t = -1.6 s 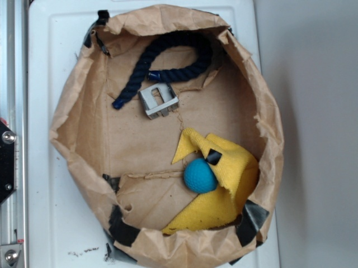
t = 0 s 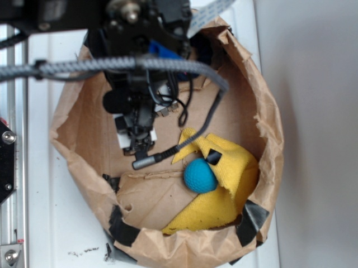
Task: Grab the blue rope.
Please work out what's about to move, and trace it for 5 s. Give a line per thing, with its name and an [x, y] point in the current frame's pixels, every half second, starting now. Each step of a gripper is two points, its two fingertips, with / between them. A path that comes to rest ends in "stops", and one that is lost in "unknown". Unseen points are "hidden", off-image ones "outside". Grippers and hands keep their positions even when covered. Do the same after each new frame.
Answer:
dark blue rope: [165, 61] [165, 61] [165, 61] [165, 61] [165, 61] [165, 61] [165, 61] [166, 60] [166, 59] [167, 61] [168, 71]
black robot gripper: [141, 136]/[129, 63] [141, 136]/[129, 63] [173, 130]/[160, 58] [199, 118]/[187, 51] [201, 115]/[190, 50] [202, 111]/[191, 48] [204, 102]/[193, 48] [203, 92]/[195, 52] [202, 84]/[196, 57] [199, 78]/[195, 61] [195, 80]/[191, 64]

